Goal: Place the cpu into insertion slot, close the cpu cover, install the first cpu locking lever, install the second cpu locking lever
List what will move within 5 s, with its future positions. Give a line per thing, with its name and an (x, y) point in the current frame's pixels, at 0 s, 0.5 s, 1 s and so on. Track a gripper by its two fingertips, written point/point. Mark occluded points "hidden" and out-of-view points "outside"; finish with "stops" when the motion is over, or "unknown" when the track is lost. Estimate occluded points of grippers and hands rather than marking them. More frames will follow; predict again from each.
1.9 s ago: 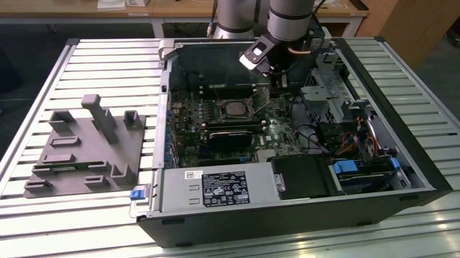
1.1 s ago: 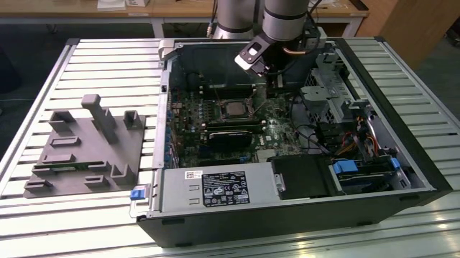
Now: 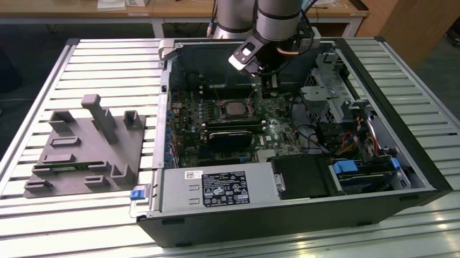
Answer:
metal cpu locking lever: (257, 105) (256, 105) (255, 104) (254, 104) (253, 104) (252, 104) (251, 104) (249, 104) (248, 104) (246, 105) (245, 106)
gripper: (264, 102)/(264, 101) (263, 102)/(263, 102) (262, 102)/(262, 102) (260, 102)/(260, 102) (259, 102)/(259, 102) (258, 102)/(258, 102) (256, 102)/(256, 102) (253, 102)/(253, 102) (250, 103)/(250, 103) (246, 104)/(246, 104) (243, 106)/(243, 105)

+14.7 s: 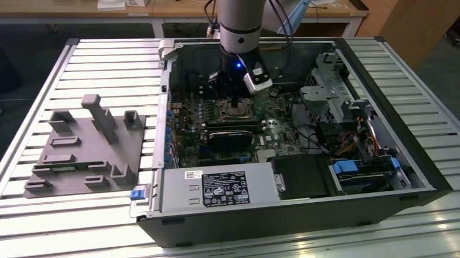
gripper: (235, 109)/(235, 109) (235, 110)/(234, 110) (233, 110)/(233, 110) (231, 111)/(231, 111) (228, 112)/(228, 112) stops

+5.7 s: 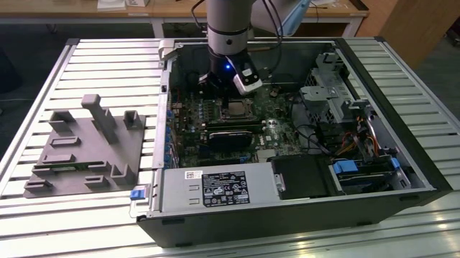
gripper: (226, 110)/(226, 110) (226, 109)/(226, 109) (227, 109)/(226, 109) (231, 109)/(231, 109) (237, 108)/(237, 108) (238, 108)/(238, 108) (238, 105)/(238, 105) stops

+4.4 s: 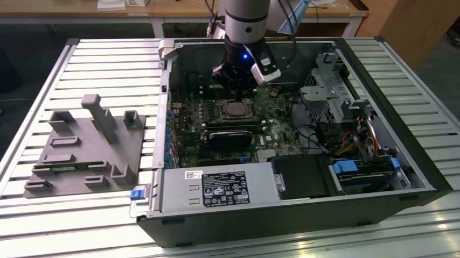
gripper: (238, 104)/(238, 104) (237, 104)/(237, 104) (236, 104)/(235, 104) (234, 104)/(234, 104) (233, 104)/(232, 104) (231, 104)/(231, 104) (229, 105)/(229, 105) (226, 105)/(225, 105) (221, 105)/(221, 105) (217, 105)/(217, 105) (214, 105)/(213, 105)

